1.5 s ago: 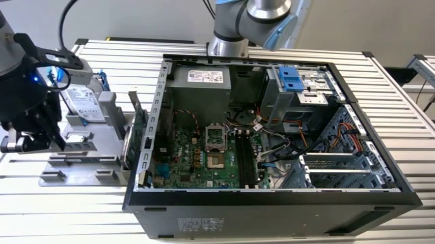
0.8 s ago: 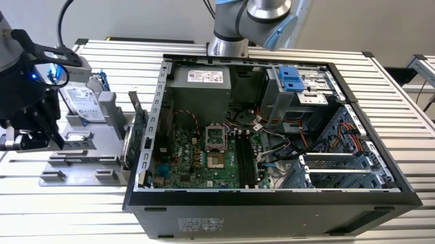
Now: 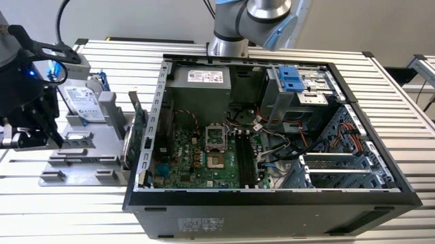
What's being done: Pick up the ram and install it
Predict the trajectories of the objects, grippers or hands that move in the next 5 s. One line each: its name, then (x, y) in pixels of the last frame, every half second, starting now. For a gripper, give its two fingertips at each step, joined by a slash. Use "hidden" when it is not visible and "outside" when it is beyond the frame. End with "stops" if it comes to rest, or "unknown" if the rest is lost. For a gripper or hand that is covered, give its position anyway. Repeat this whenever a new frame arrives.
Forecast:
RAM stick: (54, 145) (54, 144) (53, 143) (52, 142) (52, 142) (52, 142) (51, 141) (50, 140) stops

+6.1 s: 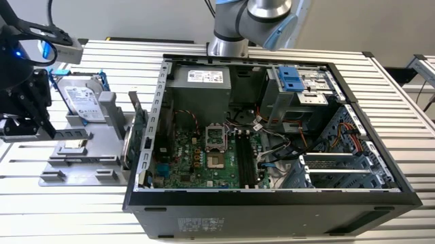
RAM stick: (46, 136) (45, 134) (43, 132) (40, 130) (38, 128) (36, 126) (33, 123) (31, 121) (29, 119) (26, 116) (26, 115)
gripper: (48, 135)/(48, 135) (46, 133)/(46, 133) (45, 131)/(45, 131) (43, 129)/(43, 129) (41, 127)/(41, 127) (39, 124)/(39, 124) (37, 122)/(37, 122) (35, 119)/(35, 119) (33, 117)/(33, 117) (32, 115)/(32, 115) (31, 114)/(31, 114)

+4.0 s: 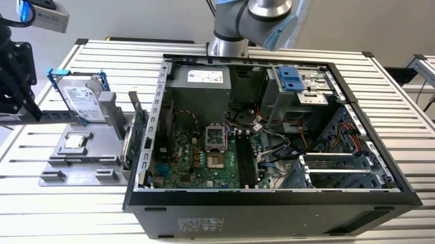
RAM stick: (29, 119) (26, 116) (26, 115) (27, 115) (28, 115) (29, 115) (30, 115) (34, 115) (38, 115) (42, 115) (45, 115)
gripper: (33, 117)/(33, 117) (32, 115)/(32, 115) (31, 114)/(31, 114) (31, 114)/(31, 114) (32, 114)/(32, 114) (35, 114)/(35, 114) (38, 114)/(38, 114) (41, 114)/(41, 114) (44, 114)/(44, 114) (49, 114)/(49, 114) (53, 114)/(53, 114)

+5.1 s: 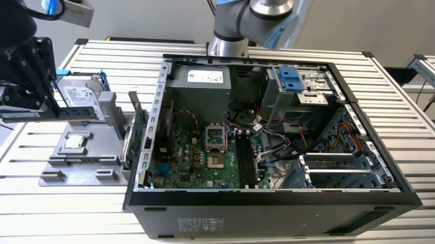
RAM stick: (46, 115) (50, 115) (55, 115) (59, 115) (63, 115) (67, 115) (71, 115) (76, 115) (80, 115) (84, 115) (89, 115)
gripper: (54, 114)/(54, 114) (57, 114)/(57, 114) (61, 114)/(61, 114) (66, 114)/(66, 114) (70, 114)/(70, 114) (75, 114)/(75, 114) (79, 114)/(79, 114) (82, 114)/(82, 114) (86, 114)/(86, 114) (91, 114)/(91, 114) (95, 114)/(95, 114)

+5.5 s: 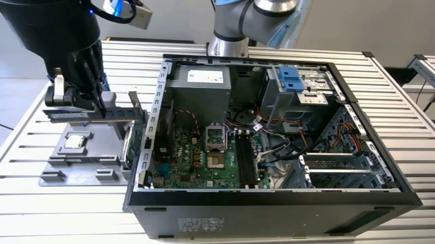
RAM stick: (93, 115) (98, 115) (103, 115) (108, 116) (113, 116) (118, 116) (122, 116) (128, 116) (133, 116) (138, 116) (144, 116)
gripper: (100, 114)/(100, 114) (105, 114)/(105, 114) (111, 114)/(111, 114) (116, 114)/(116, 114) (121, 115)/(121, 115) (126, 115)/(126, 115) (130, 115)/(130, 115) (135, 115)/(135, 115) (140, 115)/(140, 115) (145, 115)/(145, 115) (151, 115)/(151, 115)

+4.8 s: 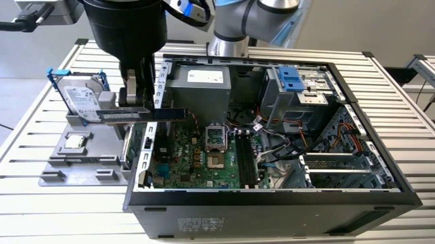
RAM stick: (141, 116) (148, 116) (154, 116) (160, 116) (165, 116) (171, 116) (177, 116) (182, 116) (187, 116) (190, 116) (193, 116)
gripper: (149, 115)/(149, 115) (155, 115)/(155, 115) (161, 115)/(161, 115) (166, 115)/(166, 115) (172, 115)/(172, 115) (177, 115)/(177, 115) (182, 115)/(182, 115) (187, 115)/(187, 115) (192, 115)/(192, 115) (196, 115)/(196, 115) (200, 115)/(200, 115)

